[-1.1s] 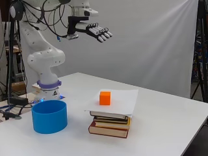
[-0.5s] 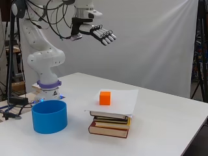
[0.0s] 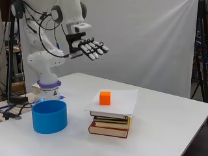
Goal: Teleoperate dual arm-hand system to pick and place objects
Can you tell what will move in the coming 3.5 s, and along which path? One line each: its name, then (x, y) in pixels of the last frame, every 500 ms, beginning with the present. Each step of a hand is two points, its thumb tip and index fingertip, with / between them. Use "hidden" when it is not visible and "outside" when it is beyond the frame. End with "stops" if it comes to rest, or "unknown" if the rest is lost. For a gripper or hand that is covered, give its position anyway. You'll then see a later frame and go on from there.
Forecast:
orange cube: (105, 98) (105, 98) (104, 98) (84, 85) (58, 69) (49, 86) (47, 111) (47, 116)
five-fingered robot hand: (106, 52)/(108, 50) (108, 71)/(108, 72) (110, 91)/(108, 94) (91, 82)/(89, 86) (67, 67)/(64, 71) (60, 80)/(55, 87) (67, 84)/(55, 97) (79, 57)/(72, 62)

